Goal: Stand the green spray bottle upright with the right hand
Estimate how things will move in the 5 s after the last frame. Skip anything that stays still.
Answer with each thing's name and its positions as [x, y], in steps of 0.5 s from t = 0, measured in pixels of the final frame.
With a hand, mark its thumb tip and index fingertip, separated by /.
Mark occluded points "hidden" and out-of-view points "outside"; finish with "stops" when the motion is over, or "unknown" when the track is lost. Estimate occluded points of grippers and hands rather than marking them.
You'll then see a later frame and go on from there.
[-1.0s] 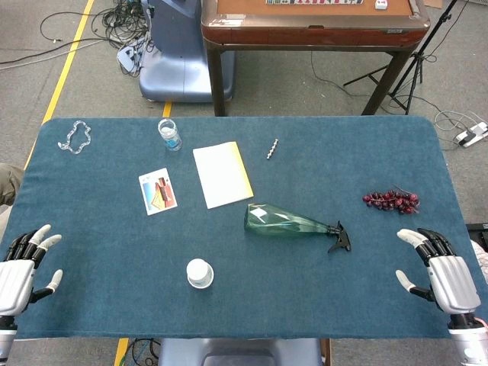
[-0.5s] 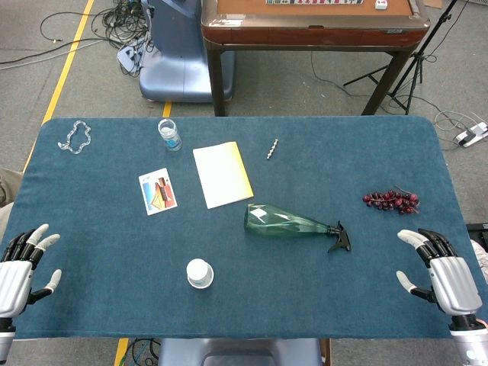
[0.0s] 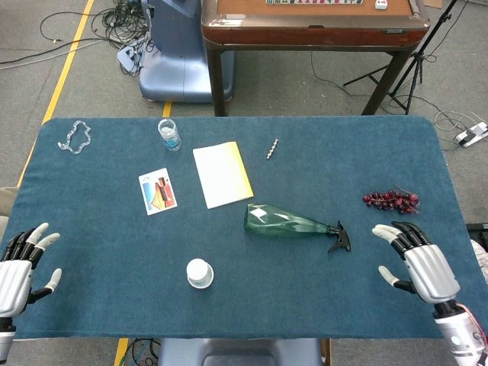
green spray bottle: [291, 224] [291, 224] [291, 224] [295, 223] [305, 221] [310, 220] [312, 219] [311, 218] [311, 218] [310, 218] [316, 213]
left robot hand: [59, 270]/[47, 224] [54, 272]/[40, 227] [47, 276]/[32, 230] [42, 278]/[26, 233] [40, 279]/[23, 234] [42, 279]/[26, 234] [49, 277]/[34, 232] [53, 276]/[40, 231] [53, 277]/[39, 232] [51, 278]/[36, 233] [49, 278]/[34, 233]
right robot hand: [380, 268]/[373, 230] [321, 255]/[301, 231] [276, 250]/[254, 240] [267, 235]/[250, 232] [277, 210]/[261, 201] [291, 200]/[274, 180] [315, 223]/[291, 197] [322, 237]/[302, 223] [319, 245]/[297, 237] [316, 245]/[299, 242] [311, 242]/[298, 238]

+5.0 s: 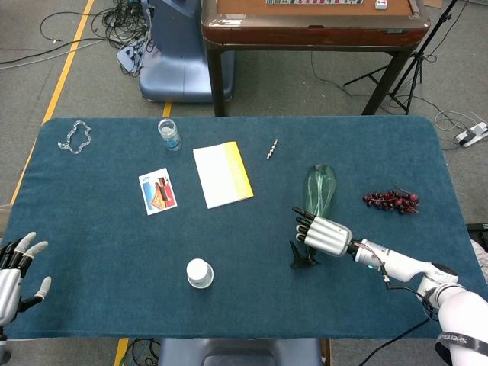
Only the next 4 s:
green spray bottle: [316, 213] [310, 206] [313, 200] [309, 199] [306, 195] stops
right robot hand: [311, 242]/[298, 238] [303, 231]/[294, 216] [297, 205]/[297, 193] [300, 206]/[299, 188] [301, 207]/[299, 174] [301, 212]/[306, 160] [308, 217]/[316, 160] [337, 219]/[340, 171] [369, 218]/[366, 185]

